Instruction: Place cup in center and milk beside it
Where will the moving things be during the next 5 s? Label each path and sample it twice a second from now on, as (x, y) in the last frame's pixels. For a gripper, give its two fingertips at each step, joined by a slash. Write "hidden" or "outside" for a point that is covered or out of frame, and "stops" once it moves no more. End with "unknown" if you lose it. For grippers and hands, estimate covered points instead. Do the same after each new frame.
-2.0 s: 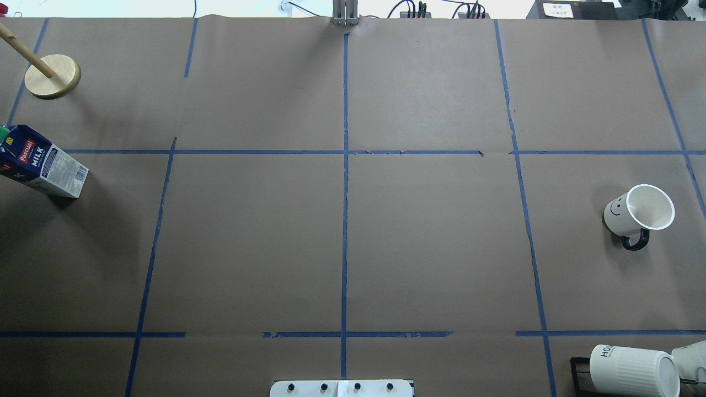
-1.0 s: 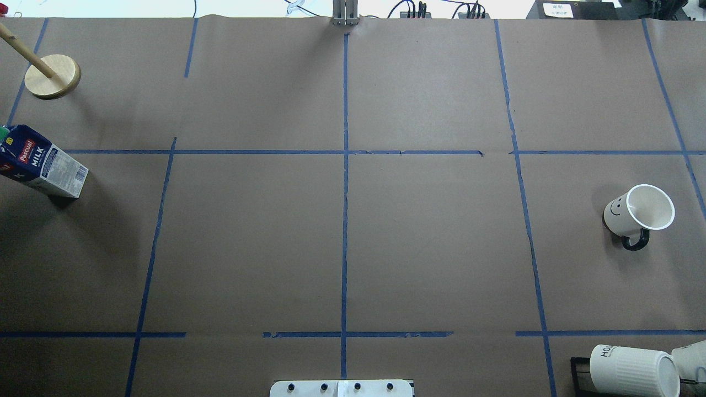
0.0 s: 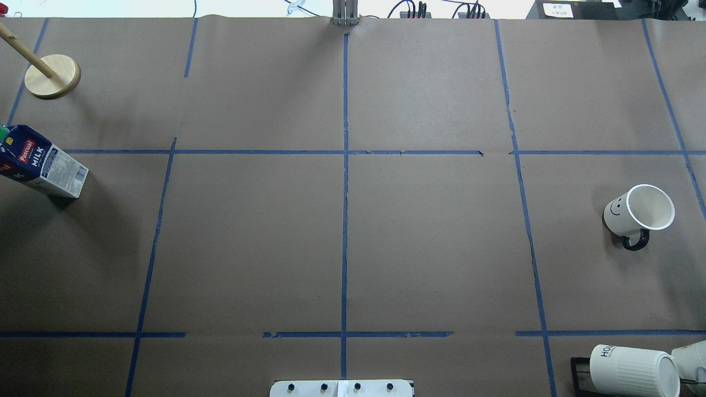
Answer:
white mug with black handle: (639, 213) (639, 213) (639, 213) (639, 213) (579, 203) (477, 194) (383, 186) (375, 187) (368, 187) stops
robot's left gripper: outside outside outside outside outside outside outside outside outside outside outside/(11, 143)
robot's right gripper: outside (661, 188)/(697, 189) (648, 202)/(682, 202) (652, 207)/(668, 206) (611, 197)/(614, 196) (467, 188)/(470, 188) (402, 184)/(405, 184) (390, 186)/(393, 186) (375, 171)/(405, 175) (448, 161)/(490, 168) (479, 170)/(520, 176)

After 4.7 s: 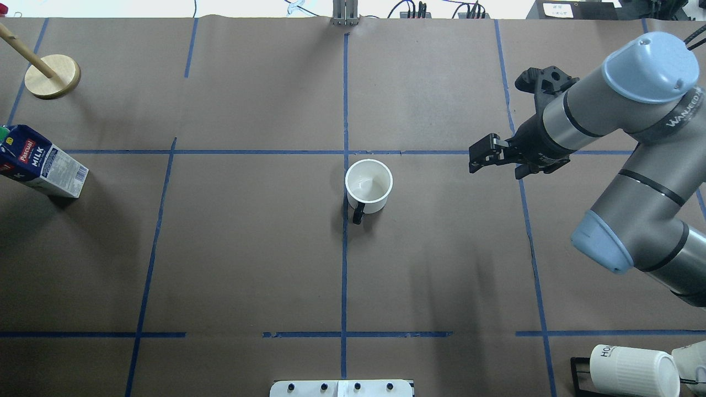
blue and white milk carton: (41, 162) (41, 162) (41, 162) (49, 161) (90, 156) (149, 154) (260, 163) (302, 174) (316, 176) (323, 176) (324, 175)
robot's left gripper: outside outside/(21, 146) outside/(33, 153) outside/(36, 154) (20, 137)/(40, 139) (142, 154)/(163, 153) (255, 157)/(275, 156) (298, 169)/(318, 169) (312, 171)/(331, 170) (308, 170)/(336, 168) (275, 159)/(325, 154)
robot's right gripper: (472, 167)/(513, 173) (479, 171)/(521, 176) (478, 173)/(520, 178) (476, 176)/(517, 181) (474, 177)/(515, 181) (487, 173)/(528, 177) (502, 175)/(543, 178) stops

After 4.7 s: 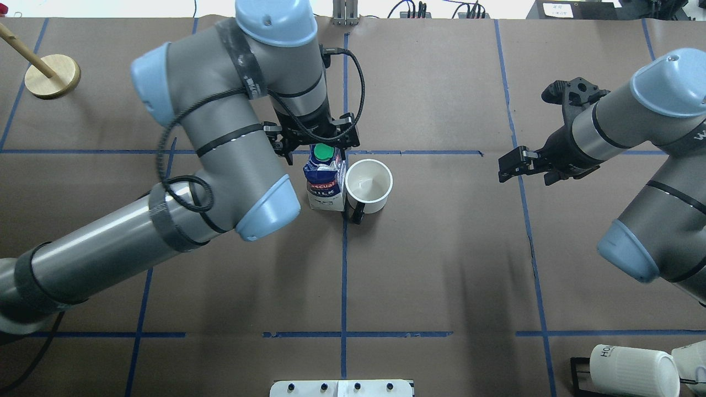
robot's left gripper: (297, 165)/(342, 161) (232, 156)/(284, 151) (90, 149)/(143, 159) outside/(8, 165) outside outside outside outside outside outside outside
robot's right gripper: (502, 177)/(544, 179) (507, 175)/(548, 177) (565, 161)/(607, 160) (664, 166)/(704, 160) outside outside outside outside outside outside outside

